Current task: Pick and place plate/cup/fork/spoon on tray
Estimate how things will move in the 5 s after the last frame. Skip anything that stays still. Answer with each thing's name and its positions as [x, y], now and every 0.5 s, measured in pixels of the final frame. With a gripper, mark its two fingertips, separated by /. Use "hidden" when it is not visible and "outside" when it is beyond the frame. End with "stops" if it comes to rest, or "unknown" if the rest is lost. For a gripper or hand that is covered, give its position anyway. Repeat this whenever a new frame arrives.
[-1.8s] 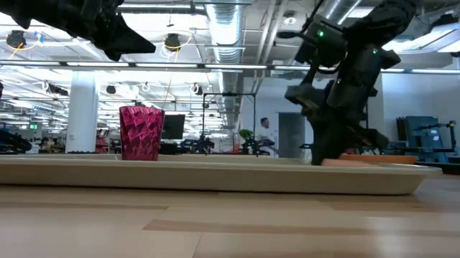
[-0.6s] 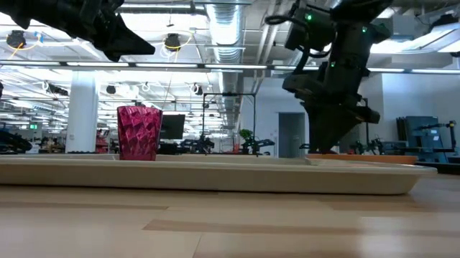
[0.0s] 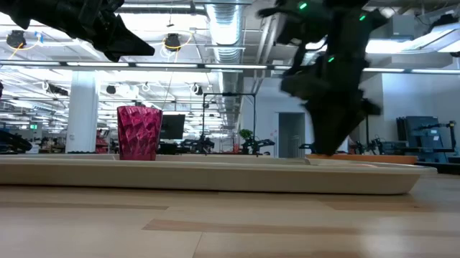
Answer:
fork with peach handle: [335, 166] [335, 166] [335, 166] [335, 166] [335, 166] [335, 166] [328, 161] [326, 162] [325, 165] stops
robot's left gripper: [153, 52]/[153, 52] [152, 56]/[152, 56] [151, 58]/[151, 57] stops
robot's right gripper: [316, 157]/[326, 158] [317, 164]/[319, 164] [323, 162]/[324, 162] [308, 156]/[318, 155] [294, 155]/[301, 155] [294, 166]/[299, 166] [287, 157]/[288, 157] [302, 153]/[302, 153] [299, 164]/[302, 165] [302, 162]/[313, 166] [311, 149]/[319, 153]

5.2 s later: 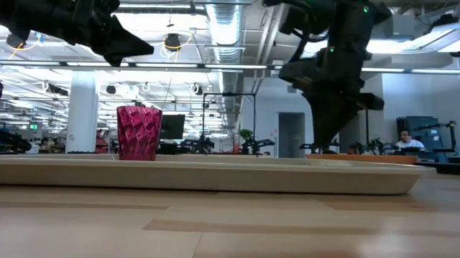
robot's left gripper: [153, 50]/[153, 50] [144, 45]/[144, 44] [144, 46]/[144, 46] [144, 47]/[143, 47] [144, 48]/[144, 48] [143, 49]/[143, 49] [143, 50]/[143, 50] [143, 51]/[143, 50] stops
robot's right gripper: [314, 145]/[320, 147] [317, 165]/[323, 166] [309, 164]/[324, 165] [315, 171]/[328, 171] [309, 167]/[322, 168] [304, 174]/[317, 175] [313, 174]/[321, 174] [322, 174]/[330, 174] [324, 174]/[332, 174] [330, 174]/[338, 174] [324, 173]/[340, 173]

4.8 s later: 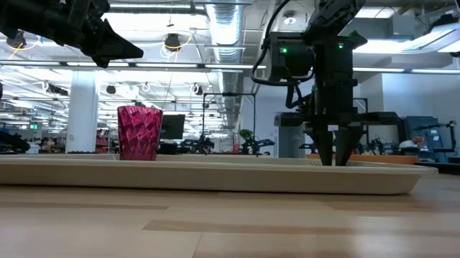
orange plate: [362, 159] [362, 159] [362, 159] [362, 159] [362, 159] [362, 158] [355, 146] [323, 116] [263, 102] [199, 121] [180, 133]
robot's left gripper: [142, 54]/[142, 54] [142, 54]/[142, 54] [141, 58]/[141, 58] [141, 60]/[141, 60] [143, 53]/[143, 53] [141, 49]/[141, 49] [142, 53]/[141, 52] [142, 54]/[142, 53] [132, 49]/[132, 49] [131, 45]/[131, 45] [131, 46]/[131, 46]
robot's right gripper: [328, 175]/[340, 174] [324, 165]/[345, 163] [329, 133]/[333, 132] [337, 143]/[339, 144] [350, 162]/[357, 158] [351, 173]/[354, 169] [347, 149]/[347, 149] [320, 101]/[320, 101] [247, 83]/[247, 83] [178, 114]/[179, 114] [195, 140]/[195, 139]

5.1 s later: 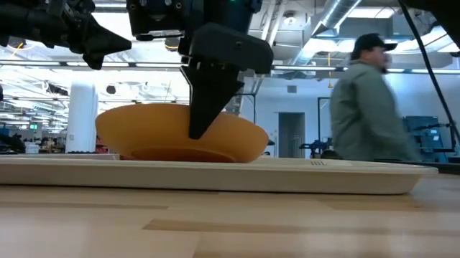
orange plate: [182, 134] [172, 139] [172, 141] [172, 149] [173, 155] stops
robot's left gripper: [131, 46]/[131, 46] [130, 48]/[130, 48] [130, 48]/[130, 48] [130, 48]/[130, 48] [130, 49]/[130, 48] [137, 62]/[136, 62] [139, 65]/[139, 65] [140, 68]/[140, 68] [139, 69]/[139, 68] [138, 71]/[138, 71] [137, 73]/[137, 73]
robot's right gripper: [195, 140]/[194, 139] [190, 149]/[189, 148] [190, 152]/[190, 151] [190, 153]/[189, 151] [194, 116]/[193, 117] [203, 104]/[203, 104] [266, 125]/[266, 126] [271, 156]/[280, 160] [265, 156]/[275, 161] [265, 156]/[272, 160] [261, 159]/[263, 160]

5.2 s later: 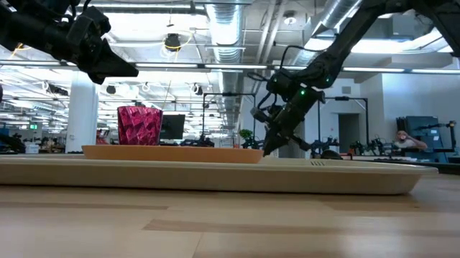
spoon with orange handle: hidden [275, 108] [295, 121] [310, 136] [298, 145] [307, 152] [306, 156] [334, 161] [309, 164] [304, 162] [304, 162]
robot's right gripper: [260, 154]/[261, 154] [287, 99]/[287, 99] [305, 79]/[305, 79] [296, 107]/[296, 108] [286, 117]/[286, 117] [293, 138]/[293, 138] [286, 149]/[286, 149] [286, 159]/[286, 159] [276, 158]/[276, 158] [279, 164]/[279, 164] [282, 160]/[282, 160]

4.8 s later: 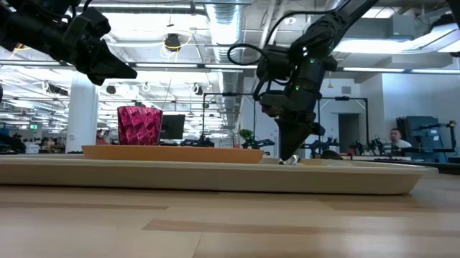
robot's right gripper: [282, 160]/[282, 160] [282, 160]/[283, 160] [284, 161]/[287, 162] [281, 160]/[289, 162] [279, 148]/[291, 149] [302, 141]/[312, 142] [297, 168]/[308, 168] [291, 164]/[302, 164] [308, 167]/[321, 165] [302, 169]/[316, 168] [305, 175]/[315, 174]

